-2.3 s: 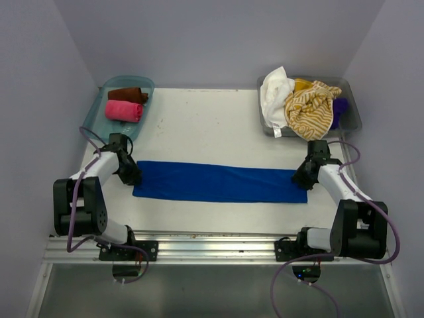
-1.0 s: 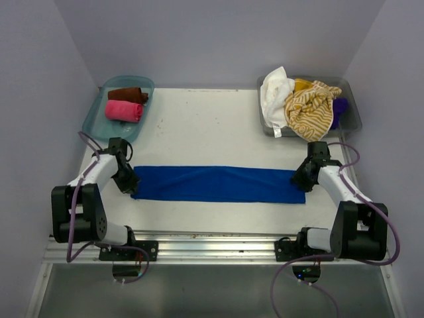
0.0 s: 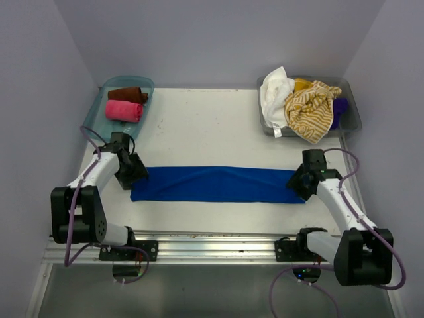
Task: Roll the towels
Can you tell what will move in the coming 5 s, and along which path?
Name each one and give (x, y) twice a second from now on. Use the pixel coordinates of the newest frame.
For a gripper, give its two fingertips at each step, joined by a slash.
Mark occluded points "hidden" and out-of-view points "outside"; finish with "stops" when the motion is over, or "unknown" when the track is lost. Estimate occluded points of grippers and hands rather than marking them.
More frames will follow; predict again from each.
blue towel: (218, 184) (218, 185) (218, 185) (218, 186) (218, 187) (218, 187) (216, 186) (207, 184) (215, 185) (225, 188) (232, 188)
robot's left gripper: (135, 188)/(147, 180) (137, 192)/(149, 185) (137, 192)/(148, 185) (136, 193)/(147, 185) (129, 185)/(143, 176) (125, 194)/(135, 186) (133, 191)/(133, 191) (119, 158)/(119, 158) (159, 142)/(159, 142) (218, 164)/(218, 164) (252, 172)/(252, 172)
robot's right gripper: (288, 188)/(296, 194) (294, 197)/(296, 200) (299, 198)/(299, 198) (304, 198)/(304, 198) (301, 194)/(307, 200) (302, 190)/(309, 195) (300, 190)/(308, 195) (290, 187)/(297, 192) (280, 192)/(284, 194) (280, 192)/(282, 193) (278, 190)/(281, 191)

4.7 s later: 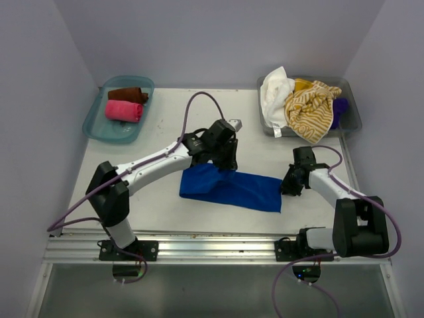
robot's left gripper: (236, 168)/(236, 168) (258, 178)/(258, 178) (263, 182)/(263, 182) (267, 180)/(267, 180) (268, 185)/(273, 187) (251, 172)/(262, 175) (199, 187)/(211, 186) (198, 190)/(204, 189) stops
robot's right gripper: (279, 191)/(282, 193) (277, 189)/(279, 190) (277, 188)/(279, 190) (277, 188)/(279, 190) (279, 189)/(282, 191) (282, 181)/(291, 185) (251, 183)/(262, 180) (251, 187)/(254, 186) (268, 173)/(269, 173) (271, 176)/(281, 180) (270, 187)/(277, 190)

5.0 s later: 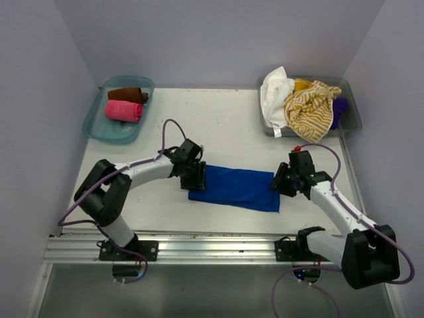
robot's left gripper: (196, 190)/(206, 190) (196, 190)/(206, 190) (196, 190)/(206, 190) (196, 190)/(206, 189) (195, 188)/(204, 187) (194, 185)/(203, 185) (193, 185)/(203, 184) (193, 185)/(203, 184) (193, 184)/(203, 183) (195, 179)/(205, 179) (199, 183)/(208, 183)
robot's right gripper: (270, 187)/(277, 191) (268, 192)/(275, 194) (269, 193)/(271, 194) (272, 185)/(272, 185) (277, 192)/(277, 192) (275, 198)/(283, 202) (270, 188)/(277, 191) (273, 187)/(274, 188) (277, 178)/(277, 178) (274, 177)/(280, 180) (273, 192)/(273, 192)

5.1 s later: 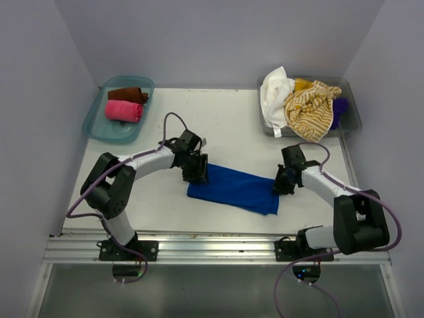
blue towel: (233, 189) (224, 188) (216, 184) (213, 179) (211, 176) stops
robot's left gripper: (199, 183)/(208, 183) (197, 175)/(205, 176) (177, 196)/(187, 196) (197, 168)/(207, 168) (196, 174)/(206, 174) (197, 174)/(206, 175) (196, 175)/(206, 176) (191, 188)/(201, 189) (191, 189)/(201, 190) (191, 189)/(201, 189) (192, 183)/(201, 184)
robot's right gripper: (273, 193)/(273, 193) (261, 180)/(261, 180) (231, 142)/(232, 142) (230, 140)/(233, 140) (240, 157)/(246, 157) (235, 138)/(243, 139) (232, 168)/(237, 168) (229, 168)/(234, 168) (223, 155)/(228, 156) (220, 133)/(225, 134) (235, 160)/(237, 161)

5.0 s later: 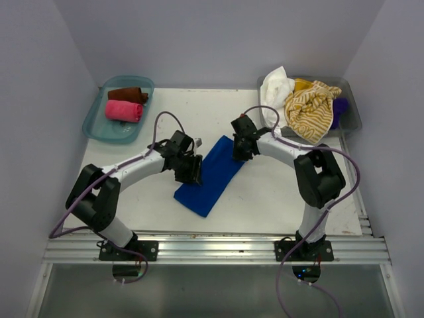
blue towel: (211, 176) (211, 164) (212, 162) (212, 159) (213, 159) (213, 159) (212, 160) (212, 159) (211, 159) (212, 156) (212, 152)
robot's left gripper: (192, 183)/(202, 184) (186, 181)/(196, 182) (191, 181)/(200, 181) (196, 198)/(202, 197) (191, 190)/(201, 190) (190, 195)/(198, 194) (195, 195)/(196, 195) (195, 195)/(195, 195) (194, 194)/(194, 194) (196, 182)/(196, 182) (195, 169)/(195, 169)
robot's right gripper: (234, 159)/(236, 159) (224, 142)/(226, 143) (229, 146)/(232, 146) (225, 192)/(227, 192) (230, 185)/(233, 186) (229, 191)/(236, 192) (227, 192)/(233, 192) (227, 193)/(235, 194) (229, 193)/(229, 193) (228, 177)/(228, 177) (229, 163)/(229, 163)

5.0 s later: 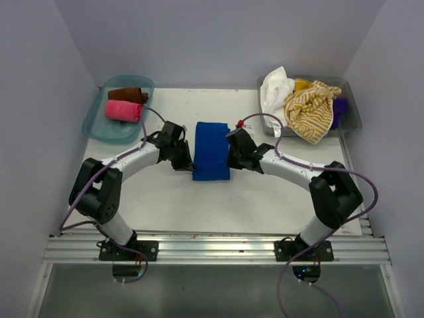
blue towel: (212, 152) (211, 149) (211, 149) (215, 155) (224, 172) (227, 180) (230, 179) (232, 178) (229, 179) stops
robot's left gripper: (195, 169)/(195, 169) (192, 161)/(201, 158) (186, 155)/(196, 152) (192, 167)/(197, 165) (190, 169)/(197, 167) (182, 160)/(191, 158) (162, 161)/(172, 158) (165, 173)/(177, 170) (184, 182)/(199, 177) (188, 185)/(200, 181) (193, 183)/(195, 182)
robot's right gripper: (229, 163)/(229, 163) (227, 157)/(232, 157) (221, 155)/(222, 156) (218, 166)/(218, 166) (210, 192)/(214, 192) (199, 188)/(210, 182) (199, 199)/(208, 190) (205, 193)/(207, 191) (202, 196)/(203, 195) stops

